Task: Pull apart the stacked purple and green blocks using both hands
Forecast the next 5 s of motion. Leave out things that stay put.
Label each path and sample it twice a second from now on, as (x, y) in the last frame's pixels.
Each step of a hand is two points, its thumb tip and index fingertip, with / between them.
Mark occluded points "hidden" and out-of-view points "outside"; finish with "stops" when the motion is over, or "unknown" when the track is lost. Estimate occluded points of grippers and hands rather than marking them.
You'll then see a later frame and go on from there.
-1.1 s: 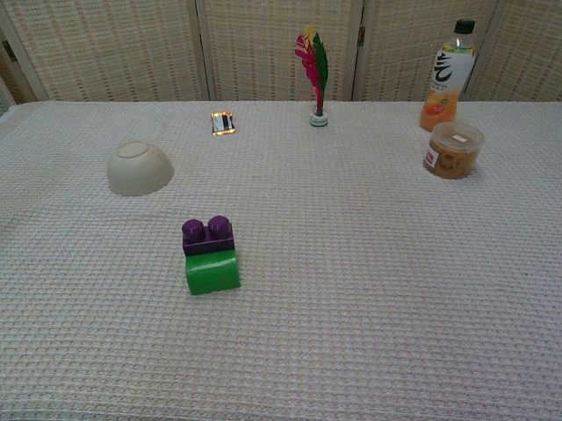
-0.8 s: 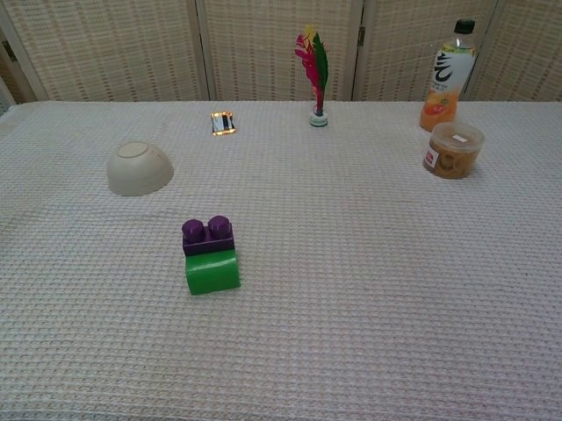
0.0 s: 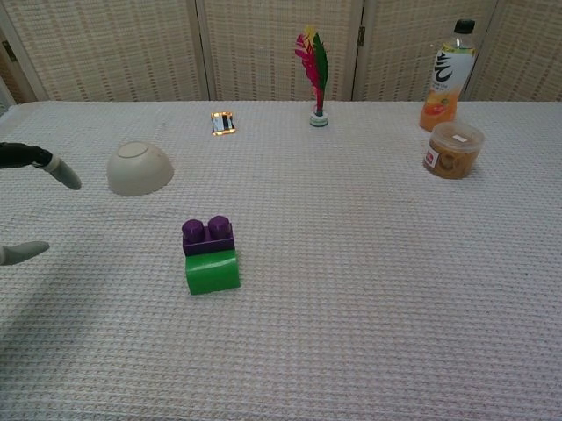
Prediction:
purple block: (208, 236) (208, 236) (208, 236) (208, 236) (208, 235) (207, 224) (207, 186) (213, 156) (221, 139) (244, 136) (252, 139)
green block: (212, 268) (212, 268) (212, 268) (212, 268) (211, 266) (211, 256) (217, 222) (226, 195) (235, 178) (257, 176) (264, 179)
left robot hand: (48, 246)/(79, 187) (150, 251)/(169, 202) (192, 255)/(206, 210) (206, 253)/(216, 217) (207, 249)/(214, 220) (207, 239)/(210, 211) (209, 203)/(207, 172) (215, 175)/(211, 142) (225, 157)/(220, 124) (248, 154)/(241, 120) (256, 157)/(250, 122)
right robot hand: outside outside outside outside outside outside (560, 224)/(534, 163) (495, 215)/(461, 155) (385, 200)/(340, 140) (335, 197)/(304, 139) (299, 199)/(278, 142)

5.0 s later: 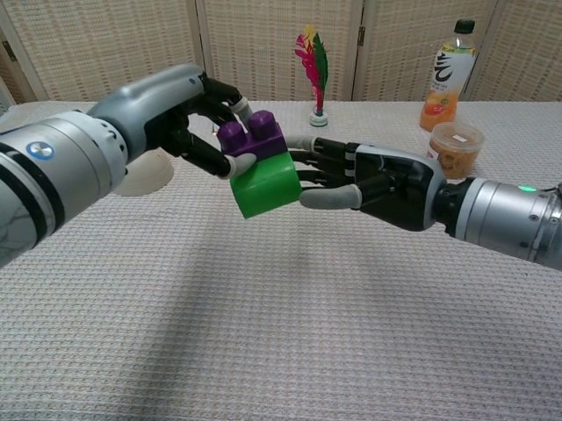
purple block: (252, 139) (253, 137) (255, 133) (241, 123) (200, 108) (168, 161) (168, 207) (193, 234) (201, 242) stops
green block: (264, 179) (265, 179) (266, 178) (281, 177) (313, 174) (432, 188) (478, 229) (458, 242) (439, 206) stops
left robot hand: (256, 157)/(250, 122) (257, 156)/(252, 121) (257, 152)/(253, 117) (243, 141)/(240, 107) (203, 127)/(199, 95) (169, 177)/(170, 146) (168, 222)/(169, 193) (177, 239)/(194, 179) (118, 224)/(141, 140) (33, 211)/(71, 111) outside
right robot hand: (299, 199)/(278, 142) (275, 196)/(264, 146) (267, 196)/(266, 151) (283, 201)/(284, 150) (318, 203)/(314, 141) (441, 218)/(412, 162) (489, 257)/(455, 209) (488, 257)/(434, 170) (496, 240)/(438, 151) outside outside

